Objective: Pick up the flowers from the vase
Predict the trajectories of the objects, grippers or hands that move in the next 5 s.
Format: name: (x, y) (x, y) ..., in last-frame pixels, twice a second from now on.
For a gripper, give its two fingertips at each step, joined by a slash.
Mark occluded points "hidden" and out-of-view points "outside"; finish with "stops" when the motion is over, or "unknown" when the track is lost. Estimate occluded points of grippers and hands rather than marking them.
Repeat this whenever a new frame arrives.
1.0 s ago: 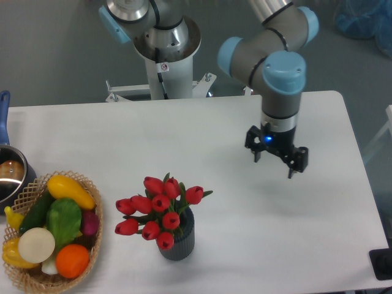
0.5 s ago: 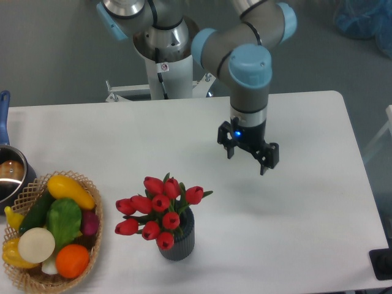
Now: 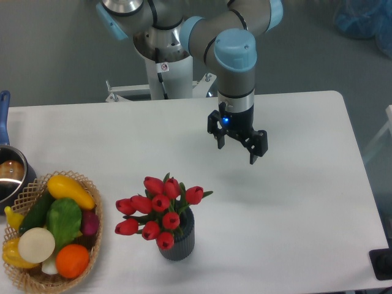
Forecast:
red tulip bouquet: (161, 213) (161, 213) (161, 213) (161, 213) (161, 213) (161, 213) (152, 214) (156, 203) (160, 192) (164, 181) (163, 170)
gripper: (250, 159)/(221, 145) (281, 157)/(246, 146) (262, 168)/(228, 154) (225, 195)/(193, 173) (205, 210)/(174, 183) (189, 222)/(162, 192) (169, 220)/(154, 202) (171, 216)/(161, 205) (185, 199)/(174, 188) (178, 186)/(166, 174) (176, 178)/(164, 165)

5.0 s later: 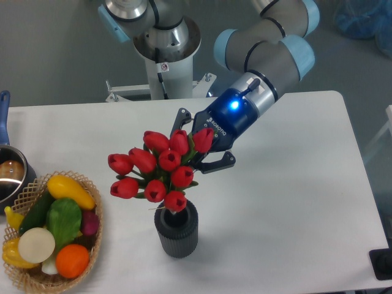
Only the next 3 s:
red tulip bouquet: (163, 170) (178, 161) (215, 153) (271, 167) (315, 176) (317, 192) (309, 205)
gripper: (176, 178)/(164, 165) (189, 167)/(175, 153) (221, 156)/(208, 144) (278, 162)/(263, 153) (319, 170)/(307, 166) (322, 177)/(313, 174) (310, 191)/(304, 189)

